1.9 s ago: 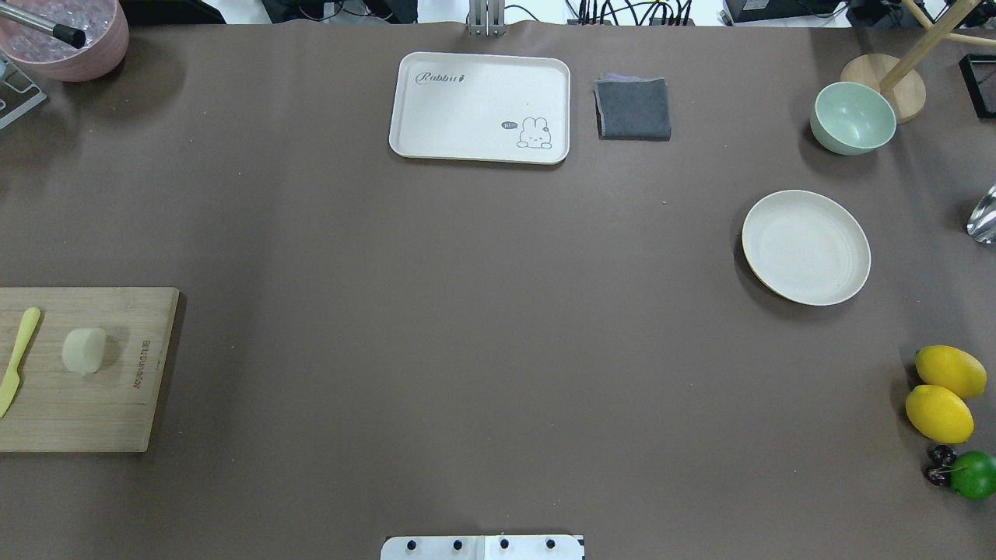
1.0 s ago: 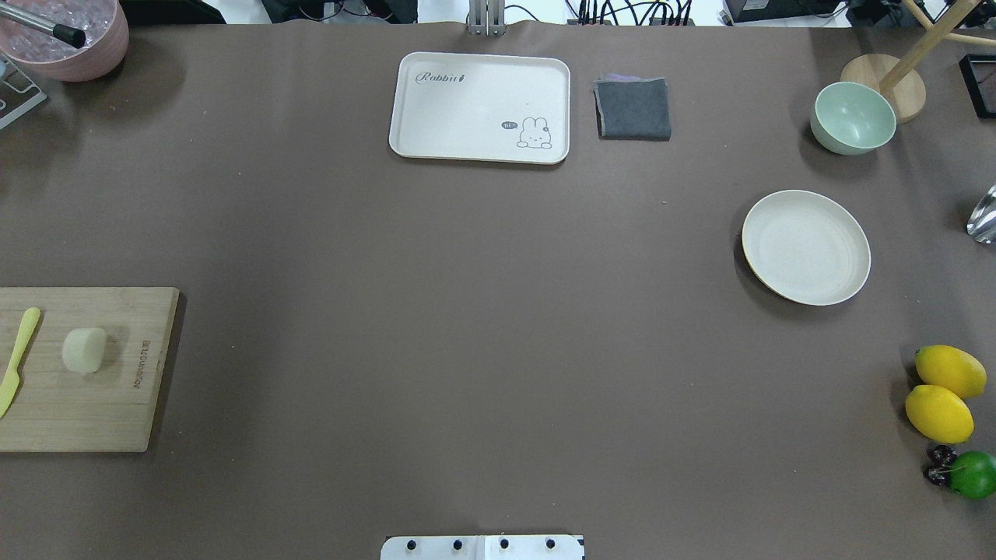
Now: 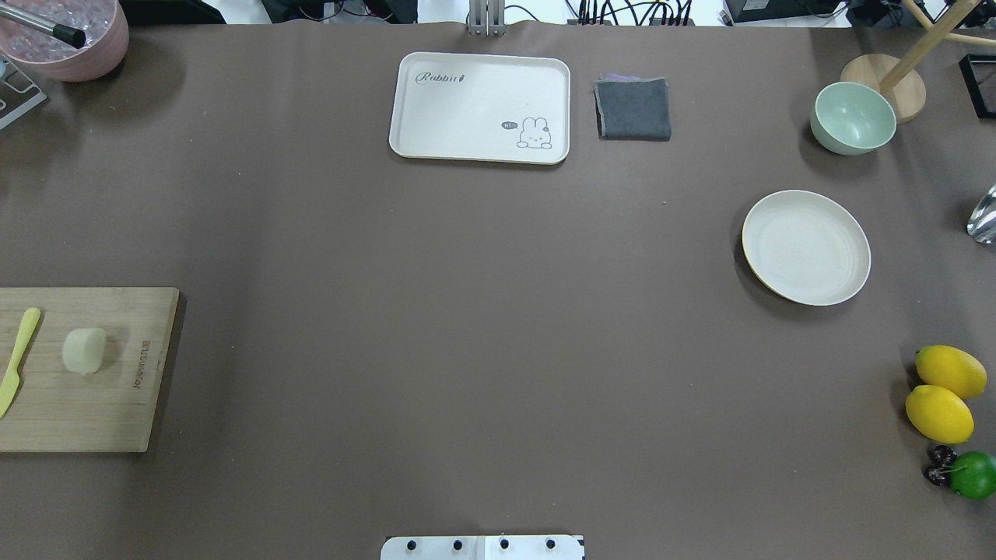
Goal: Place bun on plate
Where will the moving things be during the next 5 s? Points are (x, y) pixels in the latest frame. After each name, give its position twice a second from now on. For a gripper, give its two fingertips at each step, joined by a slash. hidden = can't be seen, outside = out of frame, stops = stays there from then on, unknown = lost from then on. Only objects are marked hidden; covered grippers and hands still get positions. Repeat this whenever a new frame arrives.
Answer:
round white plate: (806, 247) (806, 247) (806, 247) (806, 247) (806, 247) (802, 247) (757, 241) (672, 233) (522, 278) (446, 319) (437, 336)
robot's right gripper: outside outside outside (900, 232)/(953, 235) (840, 247)/(886, 253) (843, 257)/(874, 263) (828, 252)/(830, 253) (727, 246)/(729, 247) (575, 289)/(578, 290) (493, 343)/(498, 345) (494, 290)/(540, 310)

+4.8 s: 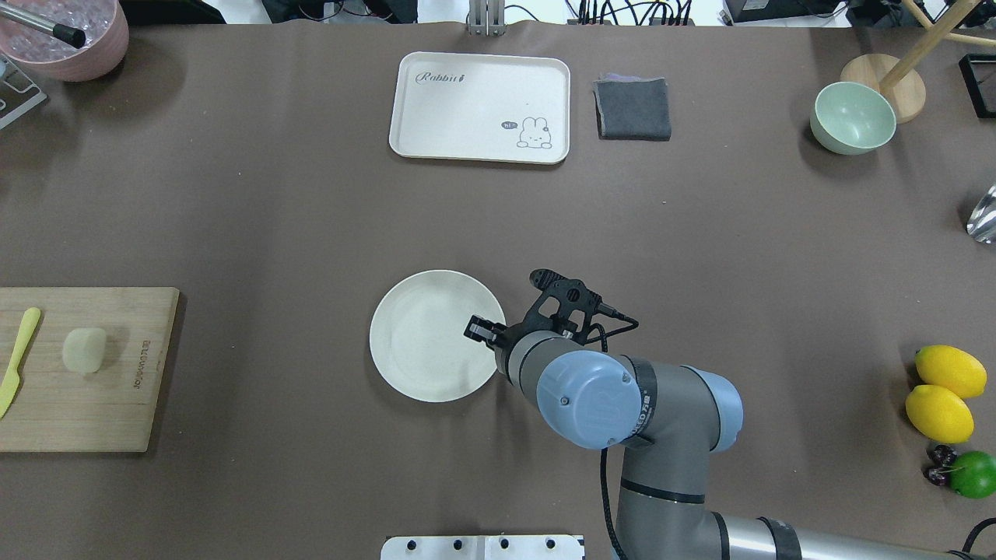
pale steamed bun: (84, 350) (84, 350) (84, 350) (84, 350) (84, 350) (84, 350) (129, 331) (260, 291) (380, 305) (459, 324) (468, 319)
robot's left gripper: outside outside outside/(14, 246) (51, 298)/(107, 300) (56, 331)/(111, 336) (74, 343)/(101, 346) (115, 330)/(121, 331) (259, 283)/(263, 283) (396, 296)/(401, 295) (440, 325)/(468, 320) (427, 322)/(475, 312)
robot's right gripper: (485, 328)/(511, 340) (541, 247)/(596, 270) (688, 184)/(746, 201) (857, 171)/(915, 177) (902, 178)/(960, 181) (905, 177)/(963, 181) (905, 178)/(963, 181) (926, 193)/(985, 197) (963, 209)/outside (980, 214)/outside (987, 218)/outside

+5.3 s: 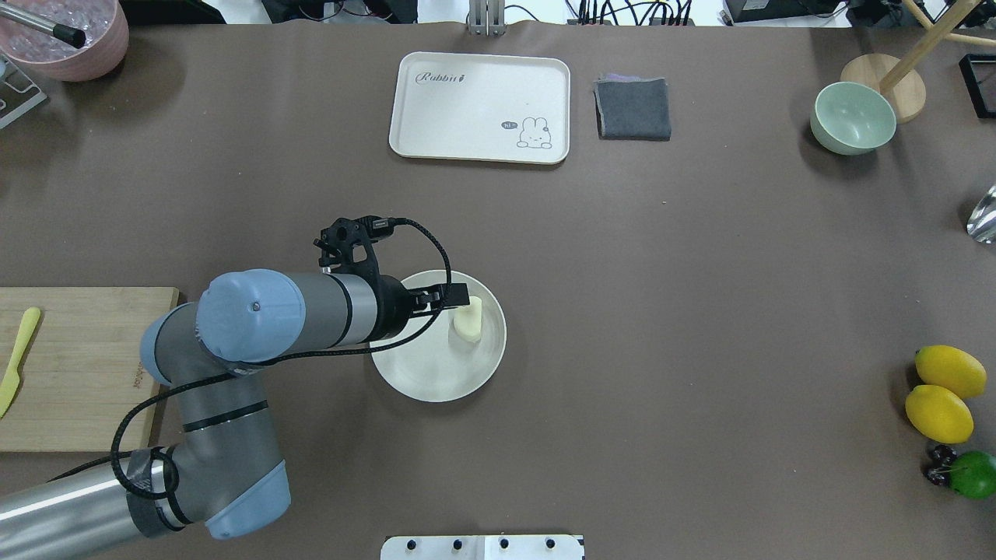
robot's left gripper: (412, 308)/(464, 297) (314, 254)/(376, 252) (93, 151)/(164, 170) outside outside outside outside outside outside stops

